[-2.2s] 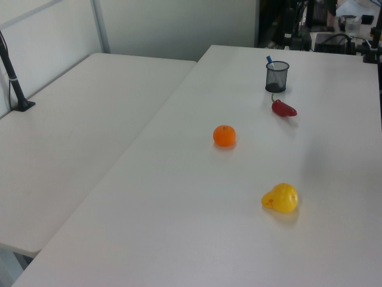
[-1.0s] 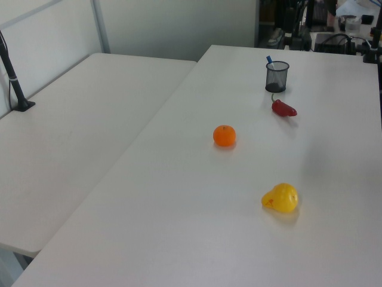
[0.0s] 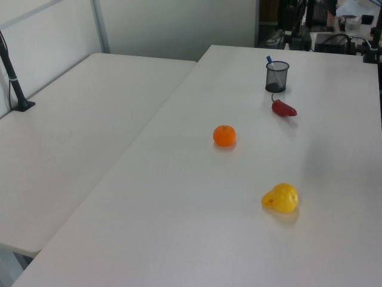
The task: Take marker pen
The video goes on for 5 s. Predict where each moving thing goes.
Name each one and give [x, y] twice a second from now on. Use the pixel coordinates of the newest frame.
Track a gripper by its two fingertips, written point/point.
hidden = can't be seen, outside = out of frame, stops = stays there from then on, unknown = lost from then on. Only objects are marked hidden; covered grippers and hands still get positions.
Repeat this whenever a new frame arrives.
blue and white marker pen: [275, 72] [275, 72] [275, 72] [275, 72] [275, 72] [275, 72] [275, 72] [276, 72] [278, 69] [279, 49] [280, 35]
gripper: [295, 32]/[287, 42] [294, 12]/[283, 20] [287, 17]/[273, 26] [282, 32]/[269, 42] [275, 46]/[263, 56] [269, 54]/[259, 61] [269, 56]/[261, 63] [268, 60]/[264, 64] [269, 59]/[267, 61] [270, 36]/[267, 38] [269, 15]/[267, 17]

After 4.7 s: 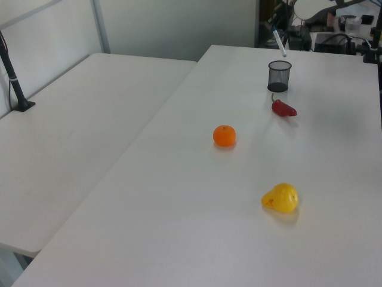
blue and white marker pen: [279, 41] [280, 32] [288, 41] [301, 70] [310, 115] [297, 142] [287, 163] [280, 169] [276, 177] [274, 183] [276, 177]
gripper: [270, 27]/[268, 29] [269, 14]/[266, 16] [272, 27]/[270, 29] [281, 63]/[279, 65] [288, 111]/[287, 113] [277, 135]/[276, 137] [264, 156]/[263, 158] [257, 162]/[257, 165] [256, 163]/[255, 171] [253, 150]/[248, 163] [260, 108]/[253, 119]

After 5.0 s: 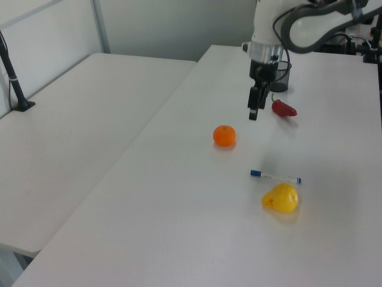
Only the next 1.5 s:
gripper: [260, 108]/[253, 119] [285, 64]/[274, 73] [310, 29]/[299, 37] [302, 28]/[295, 36]

